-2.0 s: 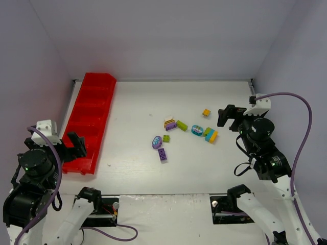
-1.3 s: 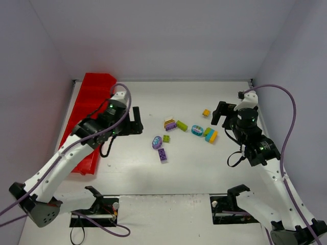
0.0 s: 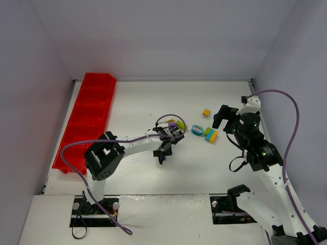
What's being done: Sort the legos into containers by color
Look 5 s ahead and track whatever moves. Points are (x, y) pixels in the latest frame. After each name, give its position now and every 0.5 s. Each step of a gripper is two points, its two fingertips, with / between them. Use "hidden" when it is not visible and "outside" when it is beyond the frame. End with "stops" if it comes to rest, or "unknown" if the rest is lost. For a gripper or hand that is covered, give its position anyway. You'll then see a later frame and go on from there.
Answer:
purple rectangular brick: (162, 155) hidden hidden hidden (71, 163) (71, 163) hidden (71, 163) (71, 163) hidden (71, 163)
purple oval printed brick: hidden hidden (157, 142) (157, 142) (157, 142) (157, 142) (157, 142) (157, 142) (145, 139) (107, 133) (90, 152)
robot's left gripper: (159, 154)/(165, 154) (144, 147)/(150, 146) (89, 147)/(94, 142) (72, 157)/(75, 151) (71, 161)/(79, 149) (108, 125)/(122, 122) (150, 128)/(163, 133) (152, 137)/(164, 142) (151, 140)/(158, 142) (100, 132)/(107, 128) (70, 159)/(75, 153)
robot's right gripper: (215, 116)/(236, 119) (215, 117)/(236, 120) (214, 118)/(235, 120) (213, 118)/(234, 120) (214, 119)/(235, 121) (213, 119)/(235, 120) (211, 120)/(232, 121) (211, 121)/(232, 122) (211, 121)/(232, 122) (210, 122)/(231, 122) (208, 122)/(228, 122)

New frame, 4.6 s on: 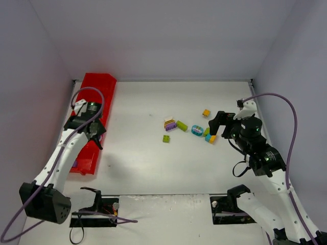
purple oval printed brick: (98, 137) (88, 155) (84, 162) hidden (85, 160) (85, 160) (85, 160) (85, 160) (85, 160) hidden (85, 160)
small green square brick: (166, 138) (166, 138) (166, 138) (166, 138) (166, 138) (164, 138) hidden (83, 136) (88, 137) hidden hidden
robot's left gripper: (91, 136)/(98, 132) (70, 160)/(75, 154) (69, 150)/(81, 138) (125, 131)/(140, 129) (158, 134)/(170, 136) (163, 139)/(168, 139) (118, 130)/(124, 129) (81, 137)/(87, 134) (81, 137)/(94, 131) (135, 112)/(149, 113) (142, 120)/(155, 121)
robot's right gripper: (209, 122)/(230, 122) (207, 122)/(228, 122) (208, 123)/(228, 122) (206, 123)/(227, 122) (206, 124)/(226, 124) (207, 126)/(227, 126) (207, 126)/(227, 126) (207, 127)/(227, 126) (207, 127)/(227, 126) (206, 127)/(225, 126) (196, 127)/(209, 126)

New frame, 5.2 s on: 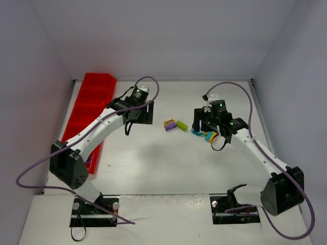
long green brick: (182, 125) (182, 125) hidden hidden (170, 120) (169, 119) (167, 118) (122, 116) (84, 130) (85, 138) (84, 141)
robot's left gripper: (136, 120)/(150, 121) (118, 126)/(131, 125) (115, 129)/(128, 128) (119, 128)/(133, 127) (146, 114)/(160, 113) (160, 113)/(172, 110) (167, 112)/(171, 111) (116, 108)/(121, 106) (78, 128)/(83, 124) (75, 133)/(86, 124) (101, 126)/(114, 119)
robot's right gripper: (193, 126)/(205, 125) (180, 127)/(189, 124) (180, 131)/(187, 127) (183, 129)/(186, 127) (171, 127)/(175, 124) (169, 123)/(172, 120) (166, 124)/(173, 119) (166, 126)/(181, 117) (177, 128)/(195, 122) (190, 126)/(206, 124) (190, 130)/(205, 124)

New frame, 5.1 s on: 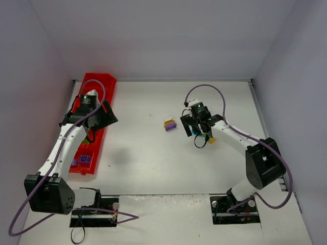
teal oval printed brick: (197, 130) (197, 130) (197, 131) (174, 131) (158, 133) (154, 133) (153, 131) (151, 129) (129, 115) (90, 106) (95, 119)
robot's left gripper: (104, 126)/(116, 120) (115, 128)/(128, 125) (118, 129)/(131, 127) (124, 128)/(137, 125) (137, 118)/(148, 114) (146, 124)/(158, 121) (151, 129)/(160, 128) (154, 131)/(159, 130) (129, 114)/(134, 113) (88, 107)/(93, 104) (83, 112)/(95, 107)
robot's right gripper: (190, 131)/(204, 124) (192, 132)/(205, 125) (191, 133)/(198, 129) (178, 135)/(185, 130) (155, 137)/(161, 129) (154, 135)/(160, 127) (152, 133)/(159, 126) (151, 134)/(161, 123) (162, 126)/(178, 116) (173, 130)/(190, 123) (181, 129)/(199, 124)

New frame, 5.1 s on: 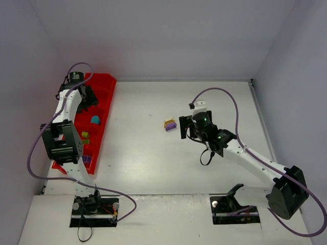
small yellow square brick: hidden hidden hidden hidden hidden (207, 113) (204, 114) (185, 107) (179, 114) (178, 116) (177, 117)
small teal square brick: hidden hidden hidden hidden hidden hidden hidden (181, 106) (174, 113) (173, 116) (171, 119)
robot's left gripper: (83, 112)/(95, 106) (102, 110)/(115, 106) (116, 129)/(131, 127) (118, 130)/(132, 128) (118, 131)/(132, 129) (118, 131)/(132, 129) (119, 132)/(133, 130) (133, 117)/(145, 113) (156, 113)/(166, 110) (167, 117)/(176, 115) (171, 116)/(174, 115)
robot's right gripper: (182, 129)/(200, 125) (194, 121)/(210, 122) (202, 122)/(215, 124) (201, 115)/(211, 116) (202, 114)/(211, 117) (205, 112)/(211, 114) (202, 113)/(207, 114) (183, 109)/(188, 106) (176, 117)/(180, 113) (176, 119)/(179, 114) (176, 120)/(179, 116)

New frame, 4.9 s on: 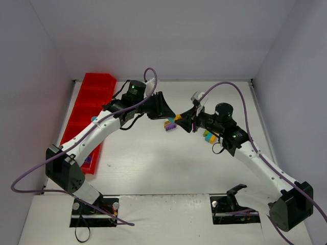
small yellow square brick: (177, 117) (177, 117) (178, 117) (179, 118) (179, 118) (177, 119) (174, 122) (165, 122) (145, 112) (118, 101) (91, 93)
small teal square brick: (172, 118) (166, 123) (114, 112) (90, 115) (85, 120) hidden (83, 120) (83, 120) hidden hidden (83, 120)
robot's left gripper: (171, 116)/(175, 115) (164, 120)/(168, 119) (111, 109)/(115, 108) (86, 112)/(90, 111) (84, 109)/(96, 105) (142, 112)/(154, 109) (161, 120)/(171, 118) (168, 124)/(175, 123) (167, 122)/(170, 122) (112, 97)/(115, 96) (88, 90)/(91, 89)
robot's right gripper: (176, 120)/(179, 116) (175, 120)/(179, 116) (176, 120)/(179, 115) (177, 120)/(180, 116) (177, 121)/(181, 116) (175, 122)/(178, 117) (172, 124)/(175, 119) (171, 127)/(173, 121) (169, 130)/(176, 116) (174, 123)/(187, 112) (177, 126)/(190, 118)

